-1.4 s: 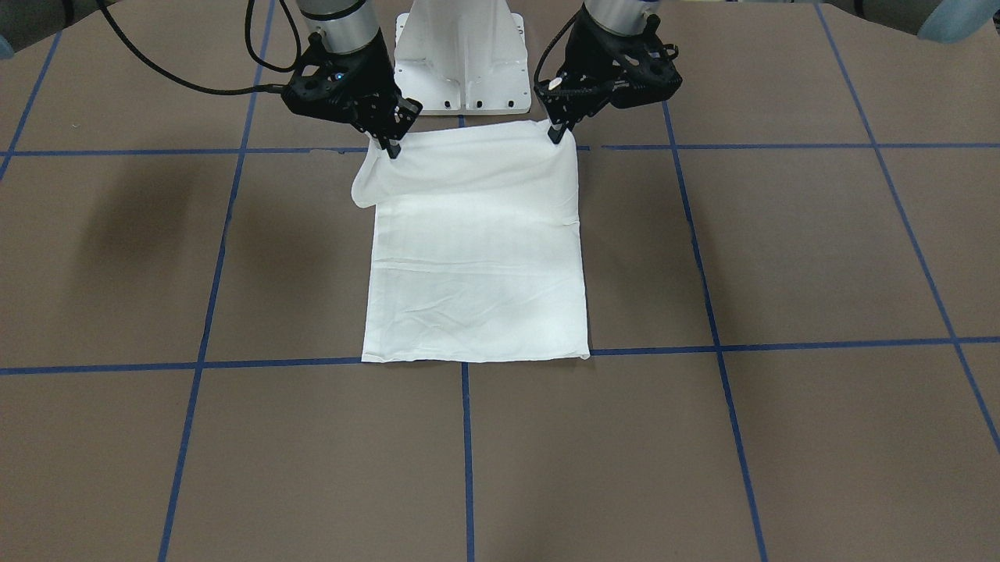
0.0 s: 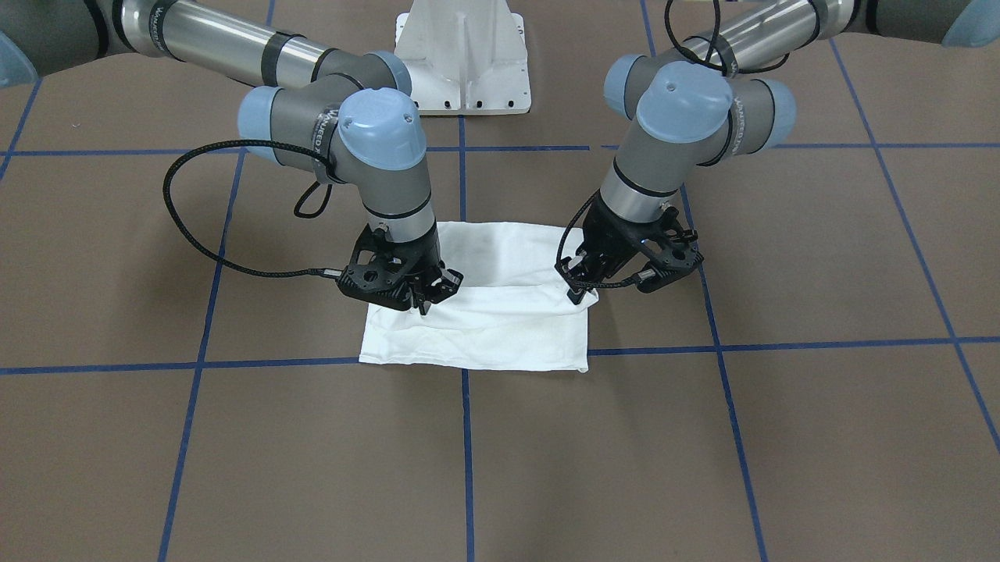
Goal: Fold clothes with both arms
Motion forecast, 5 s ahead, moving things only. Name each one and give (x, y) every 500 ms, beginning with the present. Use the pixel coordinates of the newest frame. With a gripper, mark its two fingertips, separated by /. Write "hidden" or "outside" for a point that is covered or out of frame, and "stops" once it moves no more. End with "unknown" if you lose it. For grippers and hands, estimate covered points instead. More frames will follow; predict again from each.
robot's left gripper: (577, 298)/(574, 300) (600, 305)/(579, 315) (639, 310)/(595, 335) (646, 311)/(602, 338) (655, 314)/(612, 342) (677, 306)/(634, 331) (682, 294)/(639, 319) (723, 269)/(674, 285) (877, 251)/(816, 254) outside outside
robot's right gripper: (422, 312)/(420, 311) (434, 326)/(407, 318) (455, 319)/(399, 305) (477, 289)/(423, 278) (480, 299)/(426, 291) (481, 326)/(426, 319) (459, 381)/(399, 377) (410, 401)/(343, 401) (191, 398)/(108, 410) outside outside

